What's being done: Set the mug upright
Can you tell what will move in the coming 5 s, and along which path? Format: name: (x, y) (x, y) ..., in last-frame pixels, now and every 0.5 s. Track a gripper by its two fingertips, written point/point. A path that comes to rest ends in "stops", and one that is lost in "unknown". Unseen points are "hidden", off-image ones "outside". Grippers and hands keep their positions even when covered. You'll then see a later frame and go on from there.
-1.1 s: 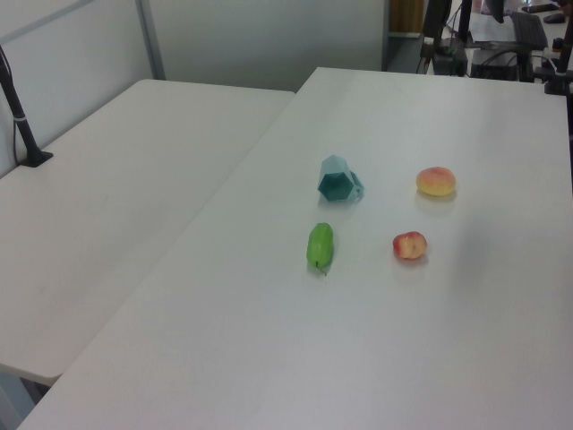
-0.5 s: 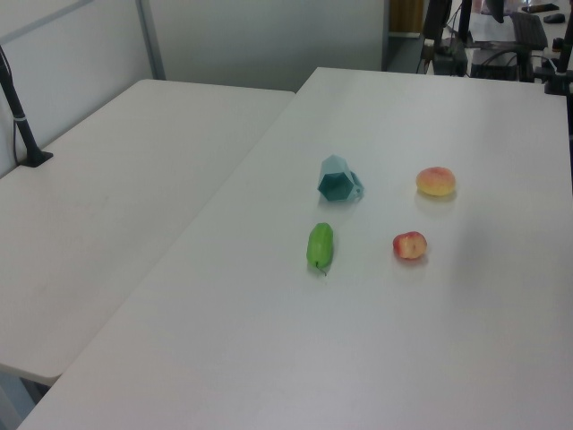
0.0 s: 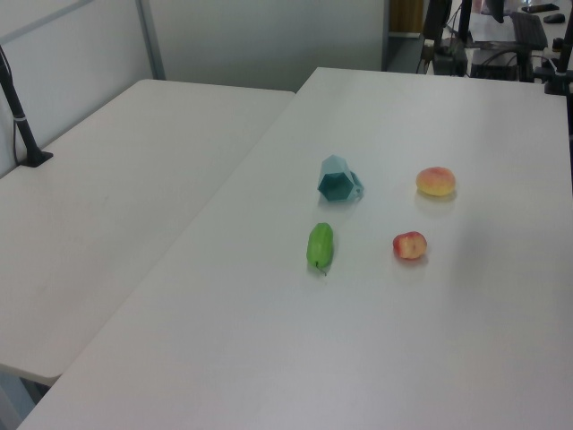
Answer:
teal hexagonal mug: (338, 179) (338, 179) (338, 179) (338, 179) (338, 179) (338, 179) (338, 179) (338, 179) (338, 179) (336, 175) (332, 167)
gripper: (434, 49)/(427, 59) (434, 49)/(427, 60) (434, 50)/(427, 60) (426, 52)/(417, 63) (390, 67)/(372, 87) (360, 107)/(335, 132) (350, 141)/(328, 170) (351, 160)/(333, 192) (354, 157)/(336, 188) (349, 165)/(344, 174) (344, 158)/(343, 160)

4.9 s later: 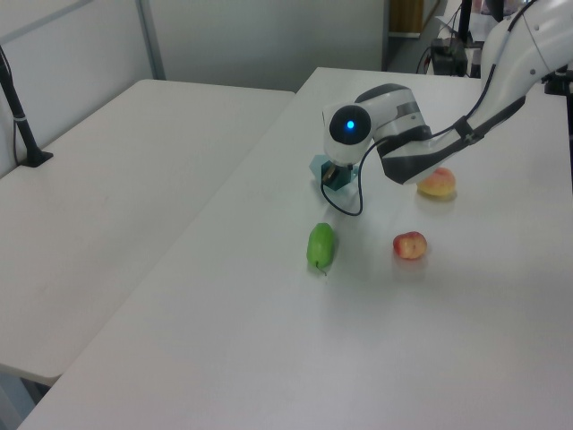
teal hexagonal mug: (332, 169) (333, 159) (338, 138) (385, 140) (413, 189) (412, 193) (408, 196) stops
gripper: (344, 159)/(342, 163) (347, 151)/(345, 153) (352, 132)/(350, 133) (398, 130)/(396, 131) (424, 178)/(423, 179) (423, 182)/(421, 183) (418, 187)/(417, 188) (420, 176)/(407, 188) (424, 95)/(406, 106) (469, 30)/(450, 35) (444, 31)/(431, 38)

